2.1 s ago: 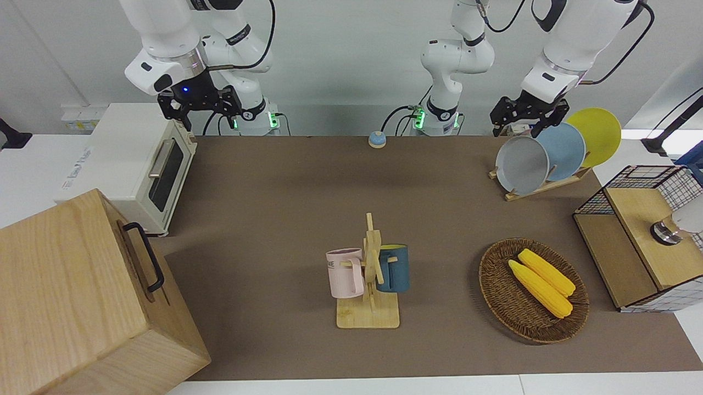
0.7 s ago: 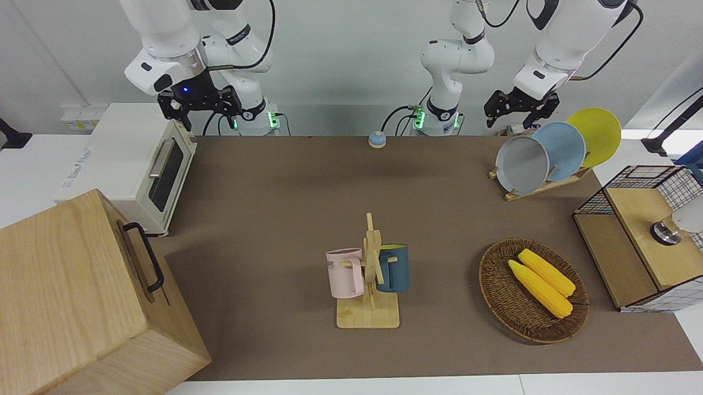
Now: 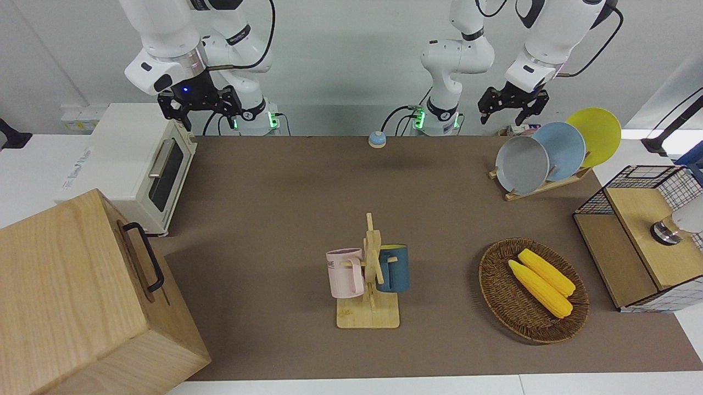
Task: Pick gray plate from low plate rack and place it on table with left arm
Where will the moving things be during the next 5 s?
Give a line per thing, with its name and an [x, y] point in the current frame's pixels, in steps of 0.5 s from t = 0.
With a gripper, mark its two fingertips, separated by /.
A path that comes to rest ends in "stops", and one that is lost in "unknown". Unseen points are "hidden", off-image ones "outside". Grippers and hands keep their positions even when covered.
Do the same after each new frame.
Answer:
gray plate: [522, 166] [522, 166] [522, 166] [522, 166] [522, 166] [522, 166] [522, 166] [524, 165] [522, 161] [521, 156] [515, 153]
robot's left gripper: [488, 122]/[520, 122] [504, 132]/[536, 129] [518, 142]/[547, 137] [525, 146]/[553, 139] [528, 151]/[555, 143] [524, 154]/[550, 146] [531, 154]/[539, 152] [536, 153]/[540, 152] [545, 145]/[549, 143] [549, 136]/[553, 134] [531, 141]/[535, 140]

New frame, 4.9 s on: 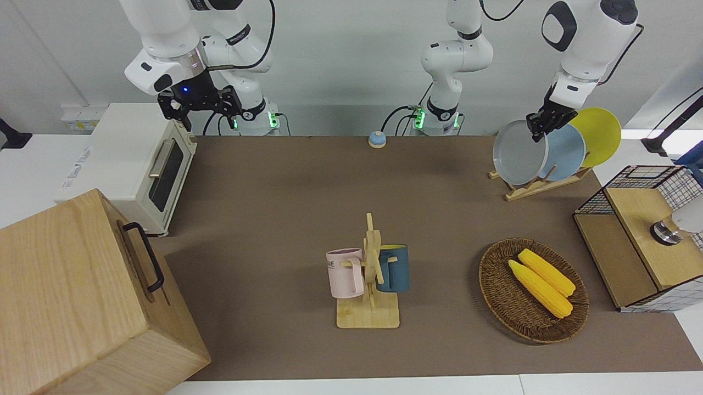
gray plate: [520, 153] [486, 158] [466, 164] [457, 173] [452, 178] [452, 182] [448, 188] stops
robot's left gripper: [534, 140]/[538, 139] [502, 148]/[505, 149] [482, 158]/[486, 160] [475, 169]/[478, 170] [469, 174]/[472, 175] [465, 173]/[477, 177] [464, 172]/[482, 178] [471, 172]/[491, 177] [481, 166]/[507, 168] [494, 149]/[526, 151] [498, 133]/[533, 133]

